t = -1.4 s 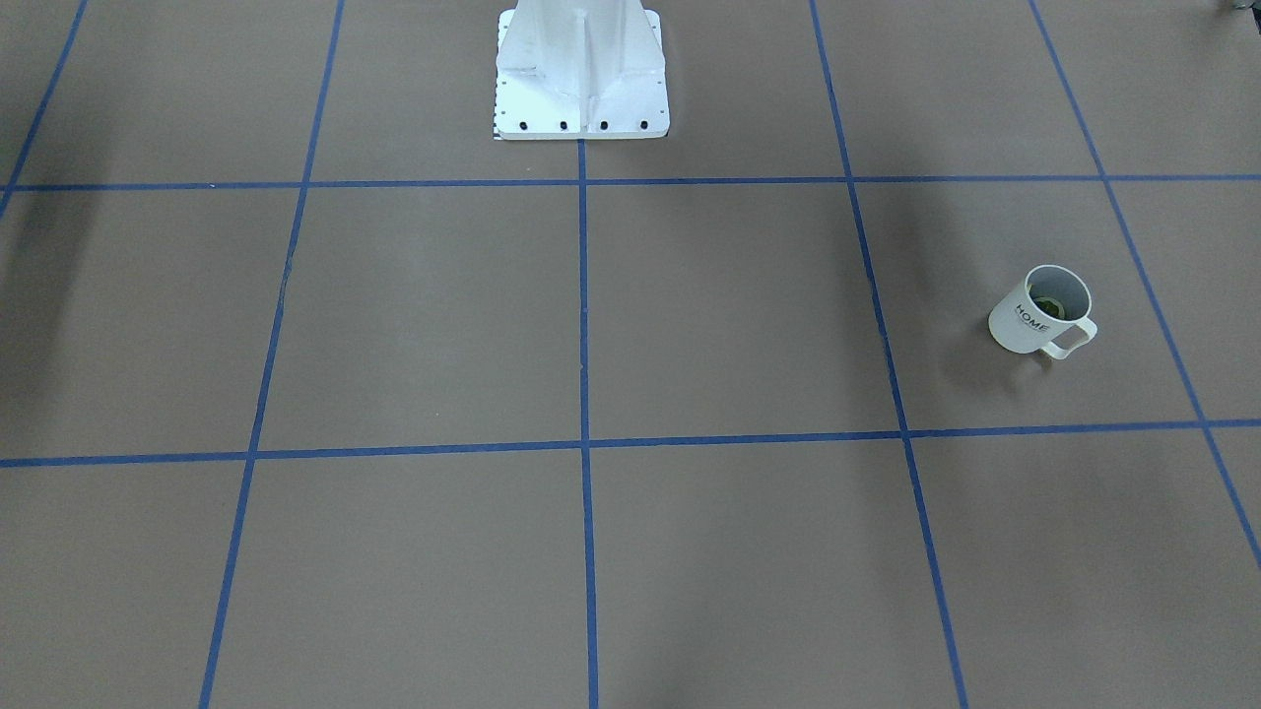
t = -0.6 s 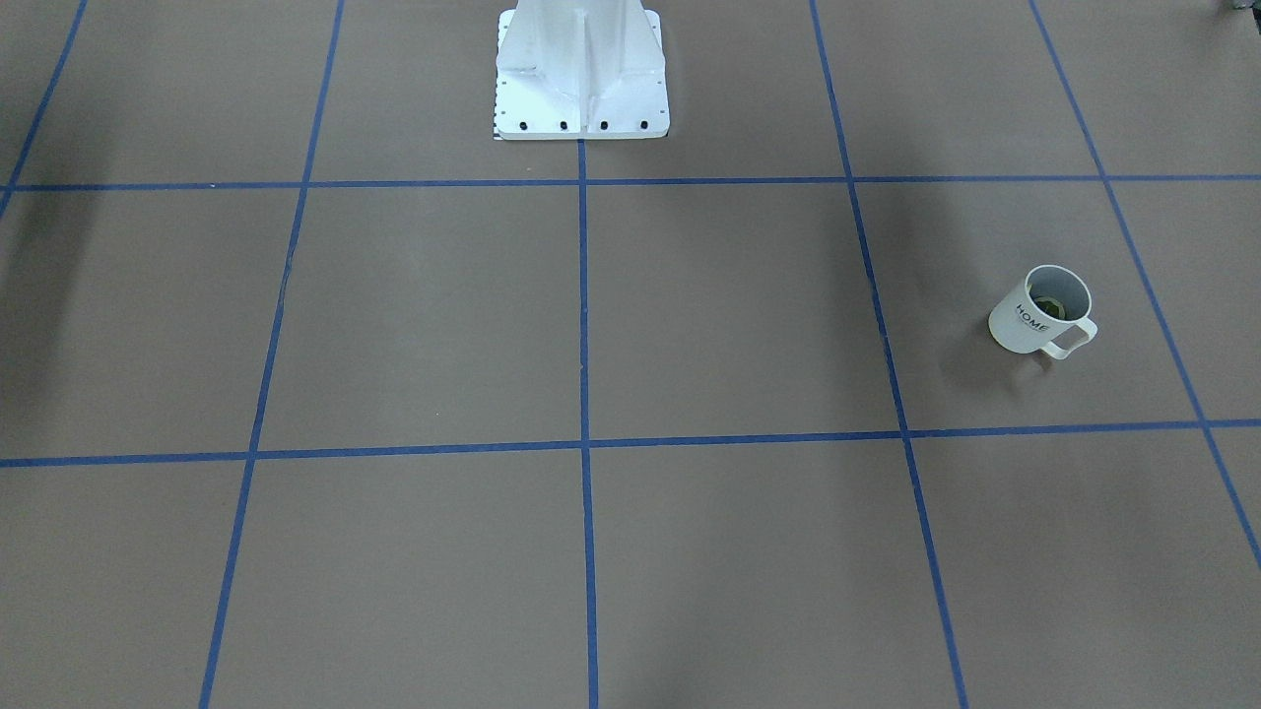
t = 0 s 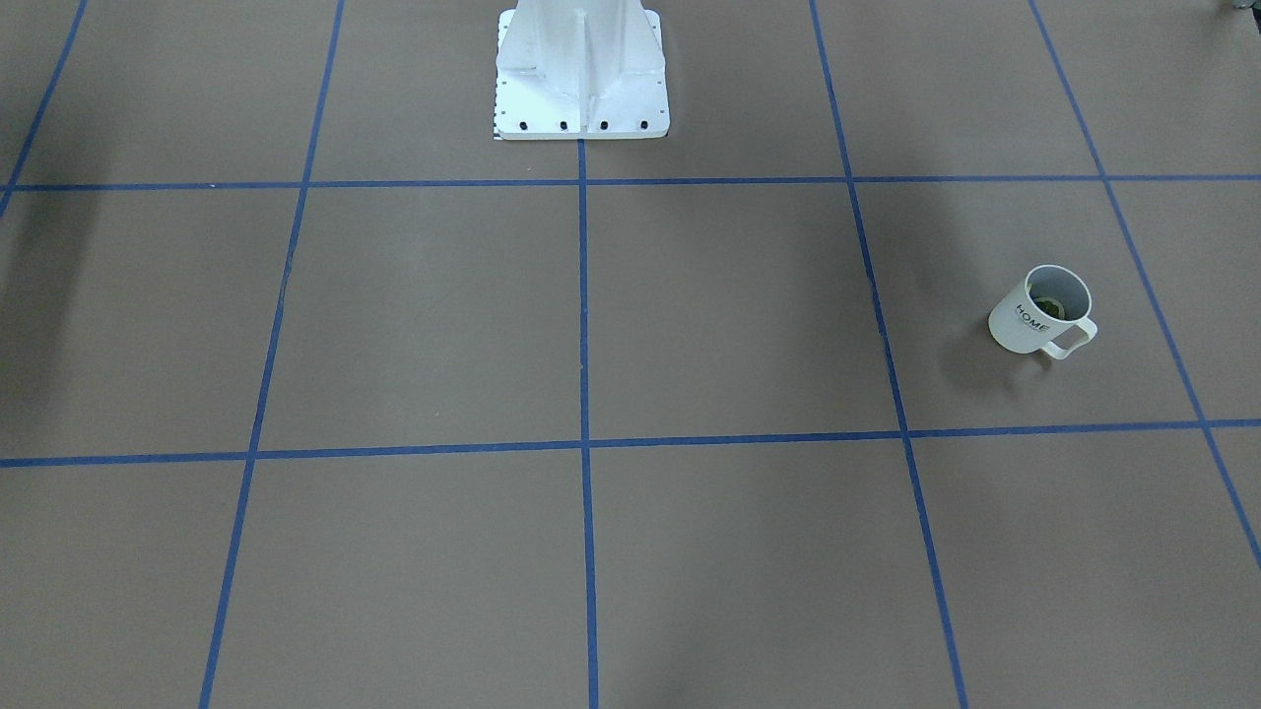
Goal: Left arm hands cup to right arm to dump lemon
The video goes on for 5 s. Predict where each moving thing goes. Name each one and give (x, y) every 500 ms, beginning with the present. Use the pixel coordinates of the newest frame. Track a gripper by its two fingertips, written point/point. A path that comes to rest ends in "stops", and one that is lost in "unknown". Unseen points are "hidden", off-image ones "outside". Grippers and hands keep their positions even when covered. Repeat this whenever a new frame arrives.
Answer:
white mug: (1040, 311) (1040, 311) (1040, 311) (1040, 311) (1040, 311) (1040, 311) (1038, 310) (1033, 308) (1027, 306) (971, 303) (877, 298)
lemon slices: (1046, 309) (1046, 309) (1046, 309) (1046, 309) (1046, 309) (1046, 309) (1045, 308) (1040, 306) (1036, 304) (980, 302) (883, 300)
robot's left gripper: outside (1258, 258)/(1194, 276) (1156, 259)/(1102, 284) (1128, 267)/(1075, 292) (1112, 273)/(1059, 297) (1092, 275)/(1044, 295) (1068, 286)/(1054, 292) (1064, 280)/(1062, 281) (1055, 279)/(1053, 280) (1016, 282)/(1013, 284) (921, 277)/(918, 280)

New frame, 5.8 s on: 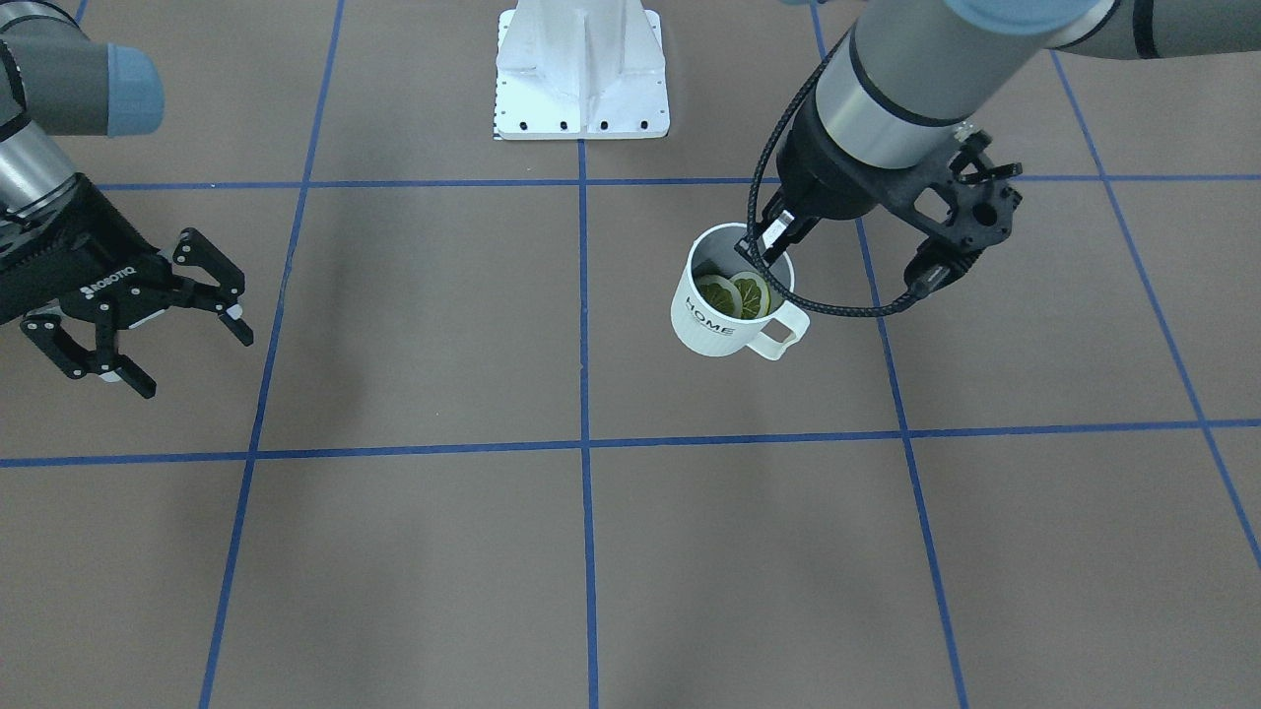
white mug: (733, 291) (673, 320) (629, 324) (587, 325) (553, 314) (527, 297) (511, 285) (496, 273) (484, 263) (478, 258) (475, 254)
lemon slices: (735, 297) (672, 325) (628, 330) (587, 331) (552, 319) (525, 301) (509, 290) (494, 278) (482, 269) (477, 264) (474, 259)
robot's left gripper: (763, 252)/(760, 255) (702, 282)/(699, 285) (622, 283)/(619, 286) (607, 288)/(604, 291) (582, 279)/(579, 282) (557, 261)/(553, 264) (538, 240)/(535, 243) (525, 234)/(522, 237) (515, 231)/(512, 234) (508, 224)/(504, 226) (502, 212)/(498, 215)
robot's right gripper: (242, 343)/(151, 390) (334, 300)/(251, 365) (447, 259)/(377, 328) (482, 238)/(422, 307) (492, 231)/(435, 300) stops

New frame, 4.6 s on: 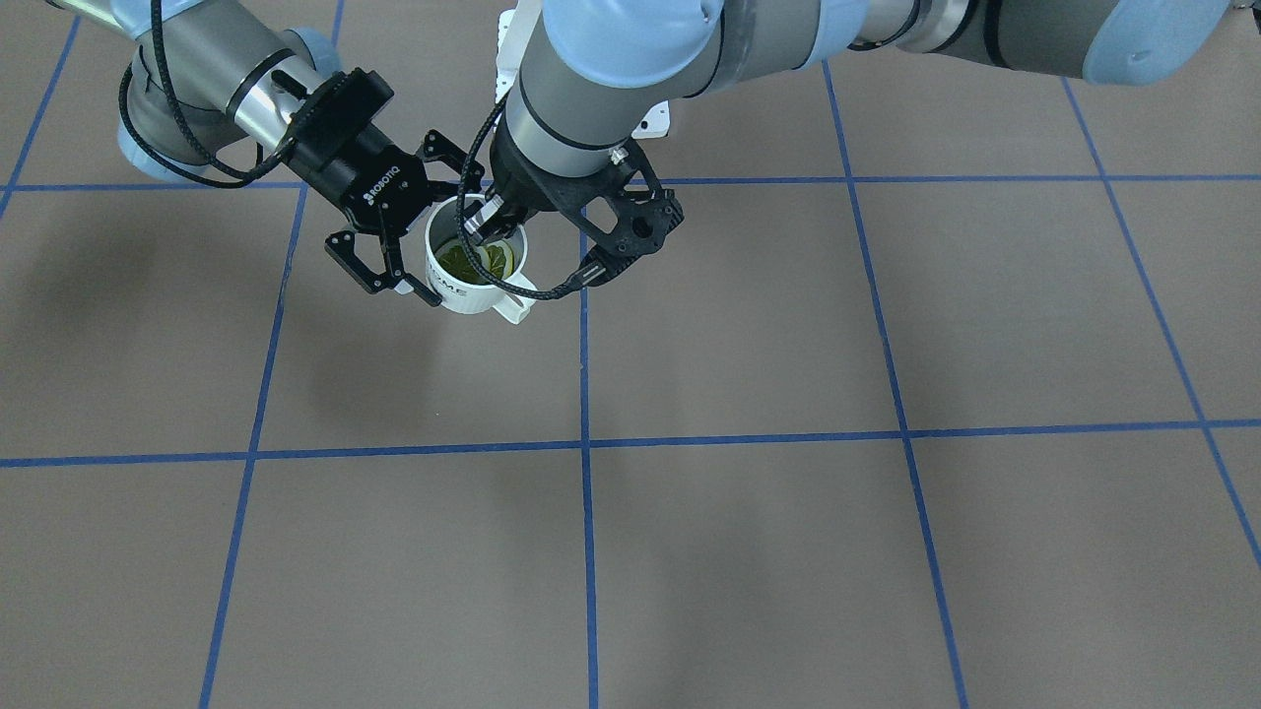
white mug: (477, 256) (474, 253) (472, 250) (471, 248) (471, 248) (468, 251) (462, 256) (402, 282) (296, 328) (71, 373) hidden
lemon slices: (475, 262) (473, 258) (472, 254) (471, 252) (471, 252) (467, 255) (460, 261) (402, 288) (300, 332) hidden hidden
robot's left gripper: (506, 221)/(503, 224) (501, 211)/(497, 213) (500, 210)/(497, 213) (501, 211)/(498, 214) (501, 212)/(498, 214) (506, 207)/(491, 217) (533, 187)/(467, 230) (544, 182)/(468, 232) (551, 185)/(476, 236) (549, 174)/(473, 224) (551, 174)/(474, 225)
robot's right gripper: (500, 235)/(442, 302) (500, 237)/(442, 304) (500, 236)/(443, 302) (502, 232)/(444, 299) (502, 234)/(446, 298) (502, 236)/(448, 297) (497, 239)/(444, 300) (465, 259)/(409, 317) (321, 326)/(245, 377) (57, 374)/outside outside

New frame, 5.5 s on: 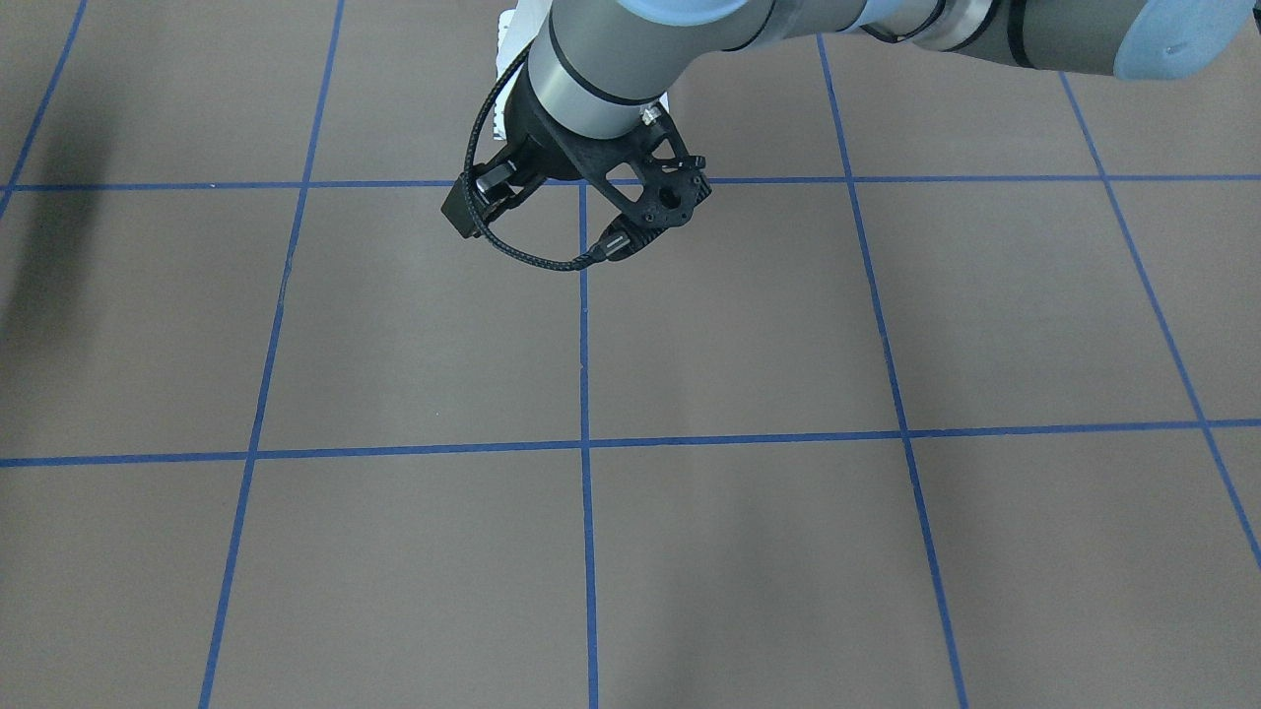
robot's left gripper: (552, 173)/(475, 223) (561, 177)/(486, 227) (577, 182)/(503, 234) (589, 187)/(517, 239) (605, 196)/(535, 249) (611, 199)/(542, 253) (619, 203)/(550, 258) (625, 207)/(556, 263) stops

